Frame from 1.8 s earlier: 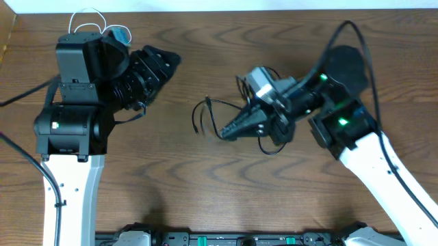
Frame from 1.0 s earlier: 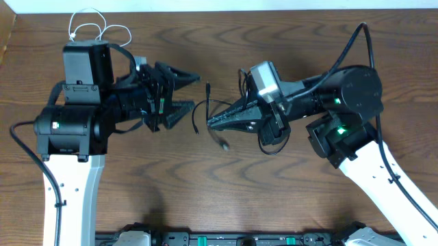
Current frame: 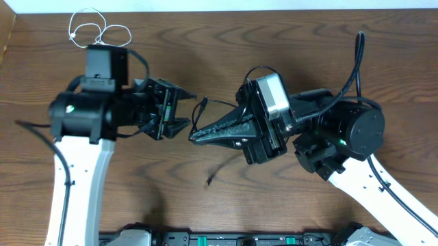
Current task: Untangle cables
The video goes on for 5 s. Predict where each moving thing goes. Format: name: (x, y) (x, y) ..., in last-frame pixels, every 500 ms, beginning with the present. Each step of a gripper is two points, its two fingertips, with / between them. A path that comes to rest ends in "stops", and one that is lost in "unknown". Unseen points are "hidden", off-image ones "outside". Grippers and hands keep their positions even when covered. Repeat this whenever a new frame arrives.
black cable: (216, 133) (219, 133) (224, 133) (229, 130) (229, 125) (230, 126) (231, 129) (231, 129) (230, 128) (228, 126) (227, 118)
robot's left gripper: (190, 120)/(196, 98) (227, 138)/(238, 118) (249, 140)/(260, 120) (254, 143)/(265, 122) (256, 144)/(267, 122) (256, 144)/(267, 122) (259, 141)/(266, 126) (261, 143)/(269, 125) (260, 144)/(270, 124) (264, 137)/(267, 131) (267, 130)/(268, 128)
robot's right gripper: (194, 140)/(194, 140) (198, 131)/(198, 131) (198, 133)/(198, 133) (211, 134)/(211, 134) (205, 131)/(205, 131) (200, 134)/(200, 134) (200, 132)/(200, 132) (199, 131)/(199, 131) (191, 129)/(191, 129) (188, 123)/(188, 123) (187, 122)/(187, 122)

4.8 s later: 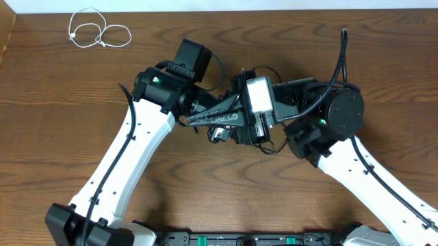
black cable: (227, 123) (226, 111) (229, 99) (228, 85) (201, 120) (179, 105) (142, 77) (90, 60) (59, 72) (51, 84) (57, 90)
robot's left gripper: (265, 135)/(267, 131) (267, 128)/(268, 126) (249, 113)/(250, 112) (208, 103)/(208, 102) (180, 90)/(181, 89) (150, 49)/(150, 47) outside (32, 0)/outside outside (9, 40)/(10, 40) (32, 52)/(33, 51)
robot's right gripper: (187, 123)/(187, 123) (196, 109)/(196, 109) (217, 88)/(217, 88) (260, 73)/(258, 50) (262, 79)/(269, 70) (260, 90)/(281, 86) (251, 96)/(276, 90) (248, 97)/(275, 90) (248, 95)/(275, 90) (245, 96)/(272, 94) (244, 97)/(271, 94)

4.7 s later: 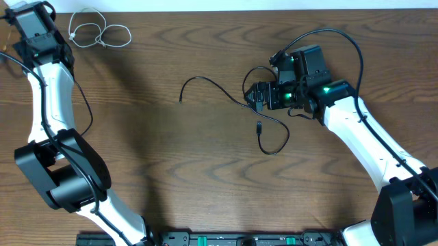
black cable: (55, 89) (58, 91) (61, 93) (64, 95) (66, 97) (69, 96) (73, 87) stops
robot's left gripper: (30, 42)/(31, 41) (31, 61)/(33, 60) (24, 76)/(51, 64) (24, 108)/(50, 91) (40, 146)/(55, 131) (60, 133)/(65, 127) (74, 114)/(75, 113) (88, 101)/(91, 95) (117, 106)/(140, 93) (123, 98)/(128, 95) (111, 97)/(123, 88)
robot's right gripper: (245, 96)/(272, 94) (244, 97)/(270, 94) (244, 97)/(270, 95) (245, 100)/(271, 98) (244, 100)/(271, 98) (244, 100)/(271, 97) (244, 99)/(271, 97) (244, 99)/(270, 96) (242, 98)/(268, 95) (237, 101)/(263, 97) (237, 101)/(263, 97)

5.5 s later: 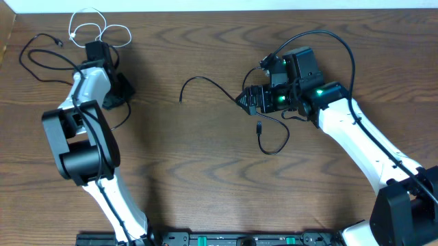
black cable: (75, 87) (76, 86) (78, 83) (80, 79) (82, 75) (83, 75) (83, 75) (83, 75) (85, 73) (86, 70) (86, 70)
robot's left gripper: (114, 102)/(126, 93) (120, 94)/(125, 90) (123, 80)/(127, 76) (118, 68)/(121, 63) (114, 52)/(124, 42) (55, 96)/(71, 80) (69, 115)/(83, 100) (84, 114)/(99, 102) (91, 105)/(99, 96) (101, 86)/(109, 77) (96, 86)/(113, 65)

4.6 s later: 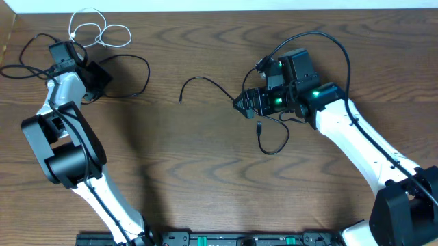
black cable: (248, 105) (248, 105) (248, 105) (248, 105) (248, 107) (248, 108) (249, 84) (239, 109) (241, 117) (244, 122) (242, 125)
robot's left gripper: (100, 84)/(108, 75) (96, 73)/(113, 51) (188, 81)/(211, 70) (236, 89)/(254, 88) (248, 99)/(259, 99) (251, 100)/(252, 100) (246, 74)/(248, 74) (230, 91)/(231, 91) (235, 99)/(236, 99) (236, 103)/(237, 103) (240, 106)/(241, 106)
robot's right gripper: (234, 104)/(260, 99) (237, 103)/(264, 98) (267, 102)/(296, 108) (320, 103)/(346, 122) (319, 104)/(346, 122) (319, 104)/(346, 123) (295, 104)/(321, 116) (268, 103)/(287, 106) (270, 93)/(288, 86) (274, 82)/(285, 79) (270, 79)/(272, 78)

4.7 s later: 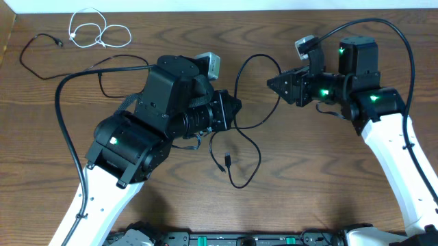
black cable: (244, 123) (240, 126) (238, 131) (234, 137) (226, 139) (221, 140) (220, 139) (219, 139) (212, 135) (175, 130) (123, 128)
robot's left gripper: (238, 105)/(239, 105) (240, 106)/(241, 106) (206, 100)/(220, 98) (202, 98)/(221, 92) (218, 107)/(232, 94) (215, 104)/(226, 91) (210, 102)/(220, 91) (215, 101)/(221, 94) (217, 97)/(218, 96) (166, 92)/(167, 91) (80, 95)/(80, 93)
robot's right gripper: (269, 82)/(278, 78) (270, 79)/(270, 79) (263, 93)/(263, 93) (249, 101)/(249, 101) (235, 107)/(235, 107) (225, 114)/(225, 114) (225, 113)/(225, 113) (225, 113)/(225, 113) (224, 114)/(225, 111) (223, 113)/(239, 98) (224, 110)/(243, 95)

